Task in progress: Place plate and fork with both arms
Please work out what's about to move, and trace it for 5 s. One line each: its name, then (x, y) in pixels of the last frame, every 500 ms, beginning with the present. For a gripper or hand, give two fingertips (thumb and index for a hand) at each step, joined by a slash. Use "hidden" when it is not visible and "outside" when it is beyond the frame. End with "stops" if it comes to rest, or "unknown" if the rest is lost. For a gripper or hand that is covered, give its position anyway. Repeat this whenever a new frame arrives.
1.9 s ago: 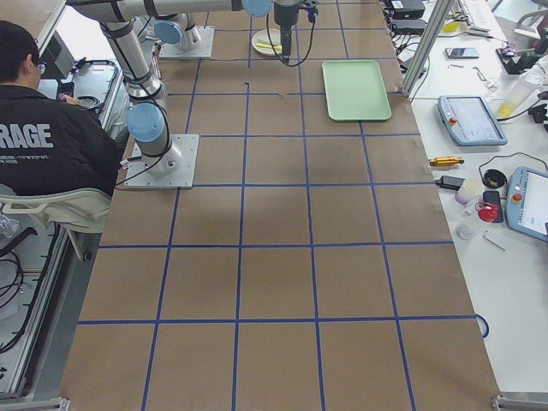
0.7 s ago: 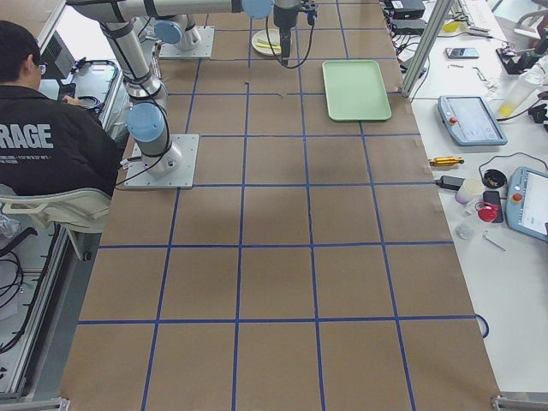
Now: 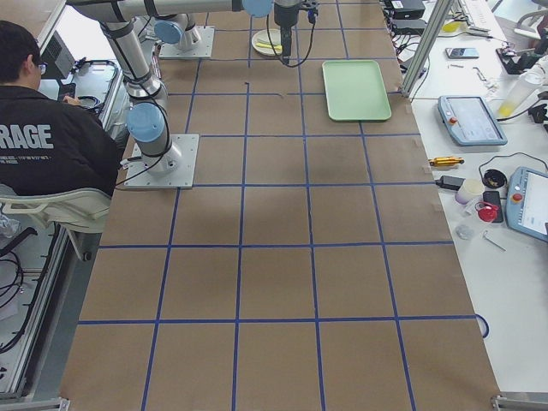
white round plate: (271, 42) (271, 42) (271, 42) (271, 42) (273, 42) (274, 41) (286, 44) (308, 50) (331, 55) (347, 68) (356, 83)
yellow plastic fork: (270, 45) (270, 45) (270, 45) (270, 45) (272, 45) (273, 45) (285, 48) (307, 55) (330, 61) (346, 73) (355, 88)
pale green spoon: (269, 40) (269, 40) (269, 40) (269, 40) (271, 40) (272, 40) (284, 43) (306, 49) (328, 55) (344, 68) (352, 82)
robot's left gripper: outside/(284, 6) outside/(284, 7) outside/(285, 5) (278, 10)/(279, 18) (273, 25)/(274, 32) (273, 31)/(273, 33) (280, 25)/(280, 26) (298, 24)/(298, 24) (325, 37)/(325, 37) (343, 58)/(343, 58) (349, 71)/(349, 71)

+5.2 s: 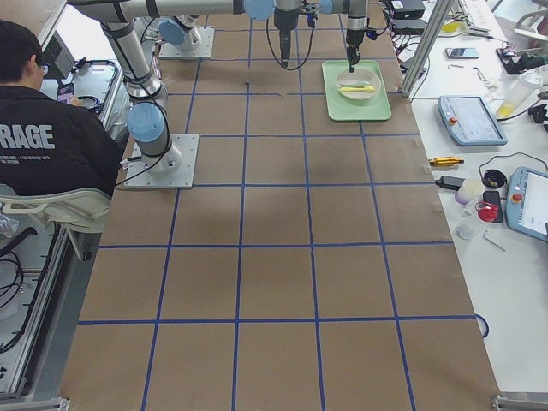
robot's left gripper: (351, 73)/(351, 73) (351, 72)/(352, 74) (337, 49)/(341, 56) (310, 17)/(313, 26) outside/(294, 8) outside/(288, 7) stops
robot's right gripper: (283, 53)/(284, 68) (283, 53)/(284, 68) (283, 53)/(284, 68) (283, 53)/(284, 68) (285, 54)/(286, 69) (309, 56)/(310, 72) (340, 65)/(341, 81) (349, 76)/(350, 91) (350, 84)/(351, 96) stops

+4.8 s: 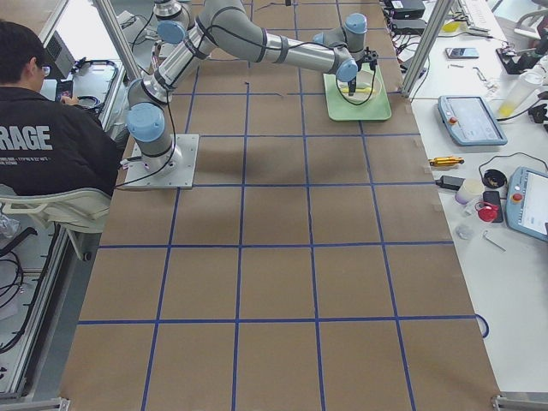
yellow plastic fork: (357, 90) (357, 90) (357, 90) (357, 90) (357, 90) (357, 90) (357, 90) (357, 91) (357, 91) (359, 96) (361, 101)
robot's right gripper: (349, 87)/(350, 97) (349, 88)/(349, 98) (348, 89)/(349, 99) (348, 89)/(349, 99) (349, 88)/(349, 98) (349, 88)/(350, 98) (349, 89)/(350, 99) (348, 91)/(349, 100) (348, 94)/(349, 98) (350, 89)/(351, 93) (356, 100)/(357, 104)

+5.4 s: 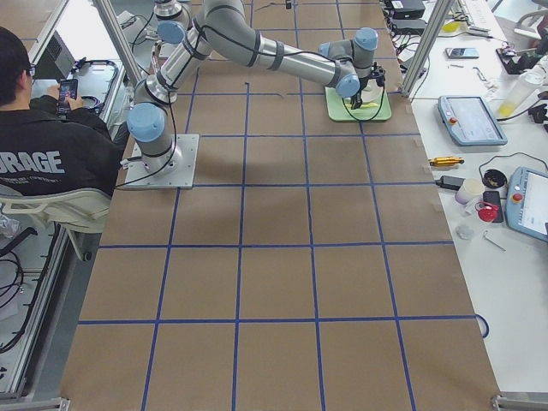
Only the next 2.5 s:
black smartphone: (68, 96) (61, 80) (55, 73) (50, 68) (44, 64) (41, 61)
human hand on the right: (67, 98)/(78, 95) (61, 83)/(73, 77) (55, 77)/(66, 71) (49, 71)/(60, 66) (43, 67)/(53, 61) (39, 65)/(50, 59)
robot's right gripper: (351, 107)/(351, 112) (345, 105)/(347, 116) (335, 83)/(339, 98) (303, 57)/(304, 74) (289, 54)/(289, 71) (288, 55)/(288, 72)

